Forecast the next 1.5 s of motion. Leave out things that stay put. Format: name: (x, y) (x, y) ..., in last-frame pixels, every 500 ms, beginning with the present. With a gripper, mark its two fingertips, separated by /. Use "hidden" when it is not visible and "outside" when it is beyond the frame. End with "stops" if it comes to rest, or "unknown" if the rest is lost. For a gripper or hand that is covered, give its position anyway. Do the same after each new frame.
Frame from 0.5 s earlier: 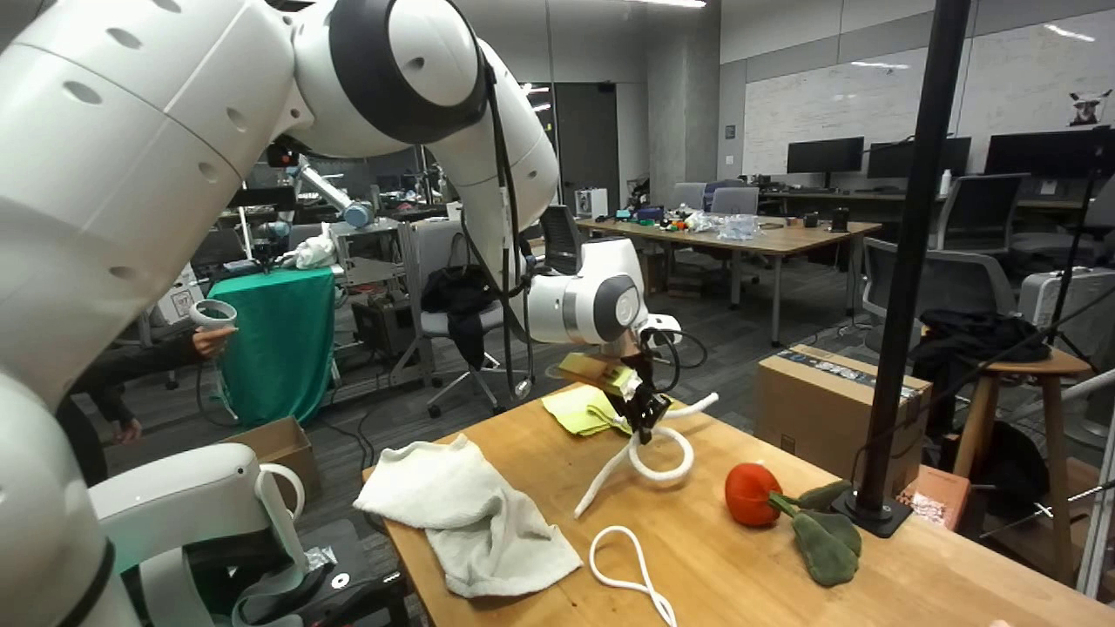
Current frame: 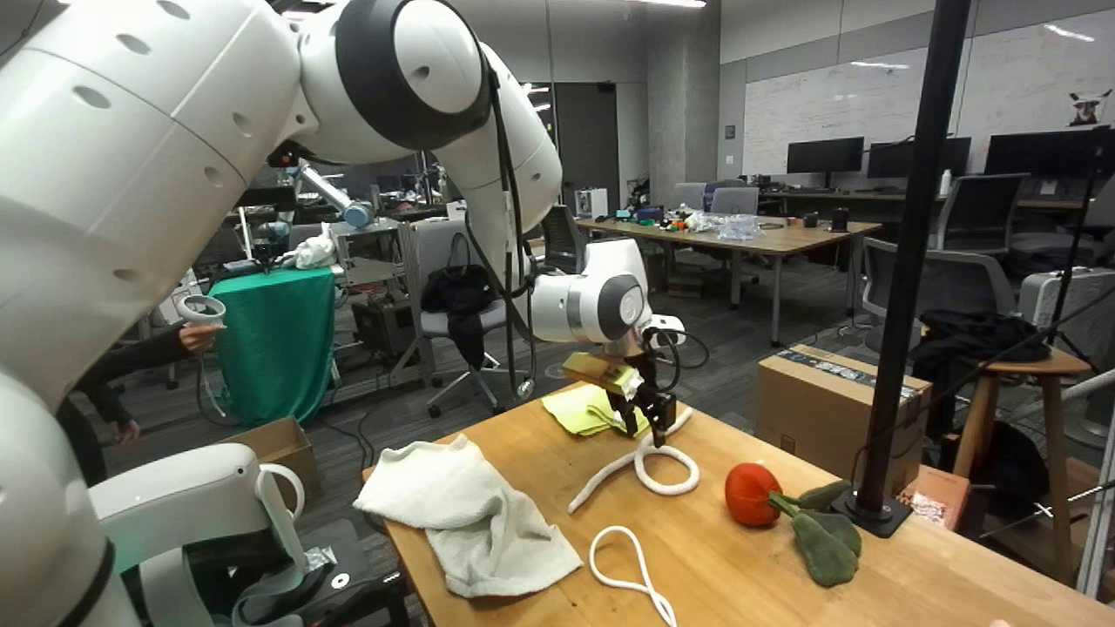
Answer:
gripper: (660, 444)/(634, 433) (675, 445)/(634, 432) (660, 442)/(610, 438) (627, 409)/(568, 410)

